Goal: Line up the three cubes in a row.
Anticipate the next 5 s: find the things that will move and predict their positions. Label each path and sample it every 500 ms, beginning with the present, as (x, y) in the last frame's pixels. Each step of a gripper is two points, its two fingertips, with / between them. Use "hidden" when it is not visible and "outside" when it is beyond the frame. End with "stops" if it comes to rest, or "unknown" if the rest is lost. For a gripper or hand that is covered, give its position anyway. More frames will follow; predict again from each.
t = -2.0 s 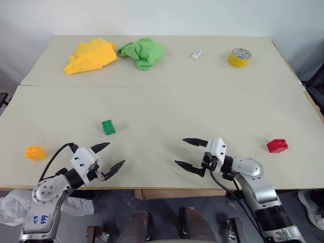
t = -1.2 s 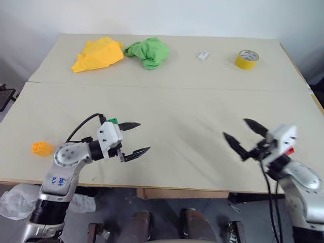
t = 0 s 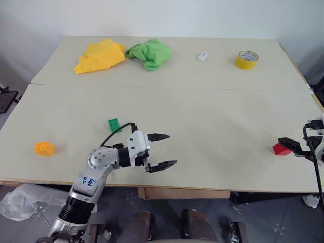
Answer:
red toy block: (282, 149) (281, 149) (222, 133) (184, 141) (184, 143) (183, 145) stops
green toy block: (114, 126) (114, 126) (110, 127) (111, 126) (111, 126) (111, 126) (111, 126) (111, 126) (115, 125) (121, 125) (129, 126)
orange toy block: (45, 148) (44, 149) (38, 152) (38, 151) (38, 151) (38, 151) (39, 150) (39, 150) (44, 147) stops
left gripper: (170, 136)/(177, 161) (169, 134)/(177, 159) (148, 136)/(158, 159) (128, 141)/(141, 161) (102, 147)/(120, 163) (76, 153)/(99, 164) (69, 155)/(95, 159) (96, 129)/(120, 128) (107, 121)/(131, 120) (116, 122)/(126, 120) (151, 117)/(155, 128)
right gripper: (296, 137)/(278, 139) (277, 144)/(271, 147) (219, 126)/(213, 137) (181, 131)/(179, 146) (185, 127)/(183, 147) (188, 124)/(186, 147) (197, 120)/(192, 145) (204, 117)/(195, 141) (203, 120)/(195, 144) (202, 127)/(195, 150) (215, 136)/(205, 158)

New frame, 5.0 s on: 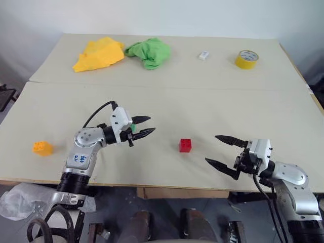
green toy block: (129, 126) (128, 126) (128, 126) (137, 126) (150, 126) (157, 145) (161, 143) (161, 144) (160, 144) (161, 145) (157, 145)
left gripper: (151, 117)/(155, 128) (116, 116)/(136, 126) (119, 118)/(140, 124) (137, 119)/(151, 126) (156, 120)/(161, 130) (164, 141)/(164, 152) (169, 140)/(168, 151) (109, 157)/(119, 162) (50, 174)/(71, 174) (5, 188)/(35, 178) (27, 151)/(51, 145)
right gripper: (215, 136)/(205, 158) (214, 134)/(204, 157) (211, 119)/(199, 142) (212, 118)/(200, 141) (218, 121)/(206, 144) (230, 126)/(217, 148) (227, 126)/(215, 148) (211, 124)/(202, 149) (195, 123)/(189, 150) (181, 124)/(179, 151) (177, 127)/(175, 155)

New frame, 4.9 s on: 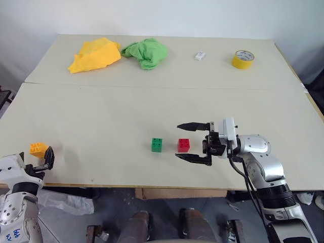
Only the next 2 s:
orange toy block: (39, 150) (48, 143) (114, 131) (127, 137) (134, 139)
left gripper: (23, 152)/(50, 146) (42, 147)/(55, 144) (112, 127)/(116, 138) (127, 132)/(128, 143) (134, 135)/(134, 145)
right gripper: (177, 127)/(175, 154) (178, 128)/(174, 155) (188, 129)/(184, 155) (206, 137)/(199, 161) (213, 140)/(206, 164)

